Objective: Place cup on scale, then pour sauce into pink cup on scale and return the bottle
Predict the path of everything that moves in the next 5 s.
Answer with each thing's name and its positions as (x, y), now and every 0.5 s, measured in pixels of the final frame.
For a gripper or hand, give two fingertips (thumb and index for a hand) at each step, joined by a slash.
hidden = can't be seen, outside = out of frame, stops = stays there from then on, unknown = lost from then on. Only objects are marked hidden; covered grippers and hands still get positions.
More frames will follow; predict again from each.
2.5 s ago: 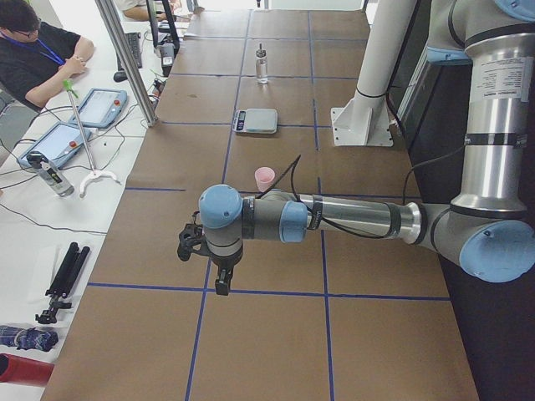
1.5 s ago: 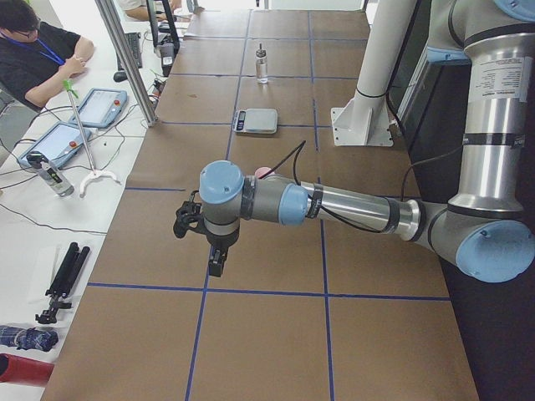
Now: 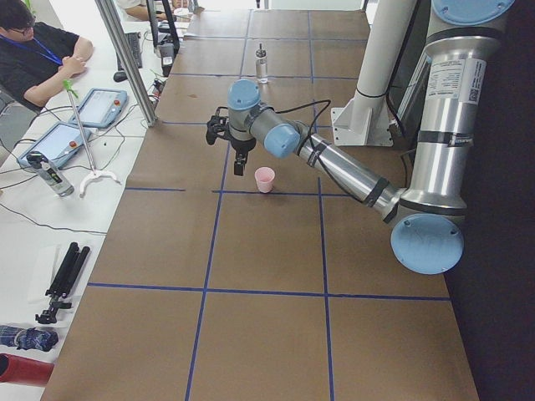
pink cup: (265, 180) (265, 180) (265, 180) (265, 180) (265, 180) (265, 180) (265, 180) (266, 159) (267, 137) (264, 122) (259, 110)
hand on the right: (70, 60)/(68, 66) (65, 59)/(64, 66) (60, 58)/(60, 67) (56, 57)/(57, 67) (55, 55)/(58, 65) (52, 31)/(50, 35) (49, 5)/(40, 1) (48, 4)/(39, 0) (47, 3)/(39, 0) (49, 3)/(41, 0) (52, 3)/(44, 0)
robot's left gripper: (240, 175)/(246, 152) (260, 172)/(260, 153) (258, 184)/(257, 166) (259, 193)/(257, 175) (263, 193)/(262, 175) (266, 192)/(265, 175) (266, 188)/(266, 182) (269, 180)/(269, 179) (270, 144)/(270, 143) (262, 110)/(262, 109) (260, 107)/(260, 107)

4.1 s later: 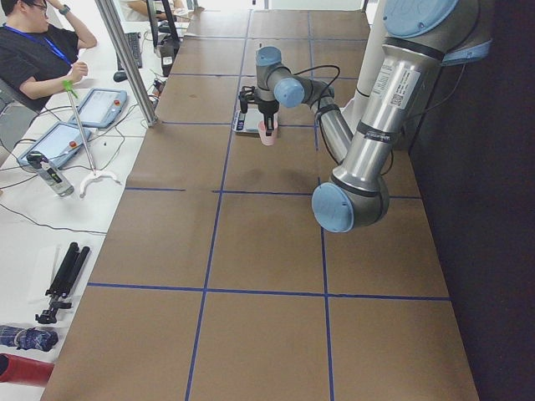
pink cup: (267, 133) (263, 120) (258, 107) (258, 105) (258, 106) (258, 107) stops
hand on the left: (80, 63)/(87, 66) (81, 64)/(87, 67) (81, 65)/(88, 68) (76, 62)/(83, 66) (69, 59)/(76, 65) (64, 56)/(70, 63) stops
hand on the right: (47, 3)/(38, 0) (50, 3)/(42, 0) (53, 3)/(45, 0) (57, 21)/(51, 22) (61, 45)/(58, 49) (65, 66)/(64, 74) stops
robot's left gripper: (269, 135)/(269, 134) (261, 106)/(261, 106) (260, 108)/(260, 107) (264, 109)/(264, 108) (264, 109)/(263, 109) (262, 111)/(262, 110) (261, 115)/(258, 107) (261, 114)/(256, 100) (262, 115)/(259, 99) (256, 121)/(255, 104) (249, 127)/(250, 109)
robot's right gripper: (256, 6)/outside (255, 6)/outside (256, 6)/outside (258, 5)/outside (261, 7)/(262, 1) (262, 10)/(263, 5) (263, 13)/(263, 7) (267, 16)/(268, 10) (275, 25)/(276, 19) (282, 37)/(284, 31) (287, 52)/(287, 45)

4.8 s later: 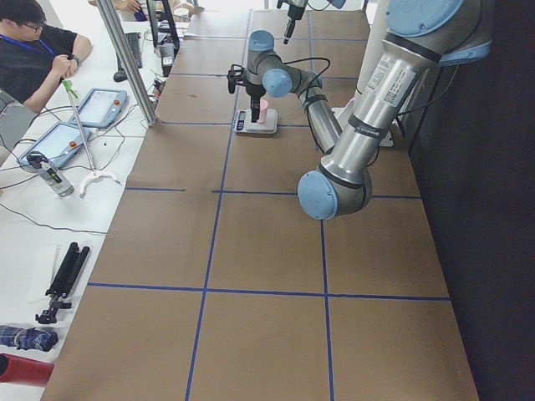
robot's left gripper: (254, 123)/(253, 106) (242, 136)/(245, 119) (230, 154)/(236, 137) (218, 168)/(228, 152) (215, 171)/(225, 155) stops
robot's right gripper: (286, 45)/(287, 38) (286, 60)/(286, 53) (281, 64)/(281, 56) (277, 63)/(277, 55) (277, 70)/(275, 60) (275, 73)/(274, 62) (271, 71)/(270, 60) (267, 70)/(267, 59) (264, 72)/(264, 61) stops

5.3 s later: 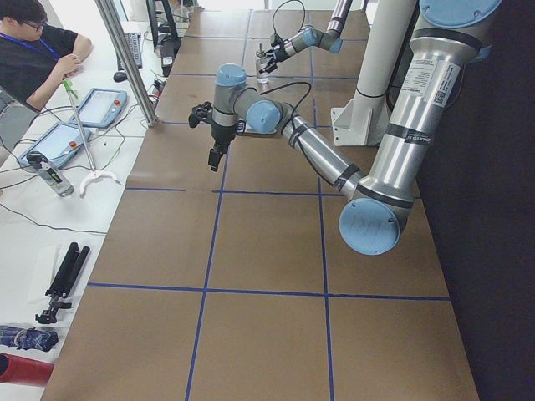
clear glass sauce bottle: (262, 66) (260, 64) (259, 62) (255, 58) (252, 54) (249, 52) (246, 50) (246, 49) (249, 51) (252, 55) (255, 60)
white reacher stick with green handle: (85, 140) (85, 140) (85, 140) (85, 140) (85, 140) (85, 140) (85, 140) (85, 140) (83, 139) (65, 101) (43, 53)
hand on the left: (74, 56)/(81, 61) (74, 56)/(81, 62) (74, 57)/(81, 63) (74, 57)/(81, 63) (73, 59)/(80, 65) (70, 67)/(75, 76) (67, 75)/(70, 86) (64, 80)/(68, 91) (62, 80)/(67, 90) (59, 77)/(66, 86) (56, 73)/(64, 80)
hand on the right: (69, 63)/(66, 71) (69, 63)/(66, 71) (69, 63)/(66, 71) (69, 63)/(66, 71) (68, 64)/(65, 71) (65, 66)/(63, 74) (62, 68)/(62, 76) stops
robot's left gripper: (215, 171)/(224, 155) (215, 169)/(224, 153) (215, 169)/(224, 153) (215, 170)/(225, 153) (213, 180)/(224, 163) (211, 196)/(224, 178) (212, 201)/(225, 183) (212, 201)/(225, 184) (208, 210)/(224, 192) (206, 229)/(223, 210) (199, 244)/(220, 226)
robot's right gripper: (260, 73)/(261, 62) (258, 72)/(259, 64) (256, 68)/(255, 61) (255, 65)/(253, 56) (249, 61)/(247, 51) (245, 57)/(243, 47) (243, 57)/(242, 47) (242, 58)/(240, 47) (245, 61)/(243, 49) (250, 66)/(248, 53) (254, 69)/(251, 56)

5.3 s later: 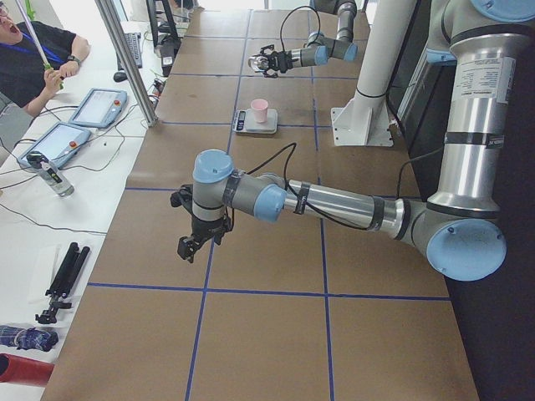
clear glass sauce bottle: (257, 63) (253, 65) (250, 67) (248, 69) (248, 72) stops
white reacher stick with green handle: (28, 22) (22, 33) (16, 43) (10, 48) (7, 49) (8, 51) stops
hand on the left: (54, 70)/(63, 77) (47, 66)/(55, 72) (39, 63)/(48, 67) (24, 54)/(32, 59) (12, 47)/(18, 54) (10, 48)/(17, 55) stops
robot's left gripper: (191, 260)/(216, 244) (190, 275)/(215, 258) (188, 278)/(213, 261) (186, 279)/(212, 261) stops
robot's right gripper: (255, 71)/(253, 58) (252, 71)/(250, 57) (245, 74)/(243, 60) (244, 77)/(242, 64) (244, 79)/(242, 66) (245, 81)/(244, 68) (246, 82)/(245, 69) (246, 81)/(246, 69) stops

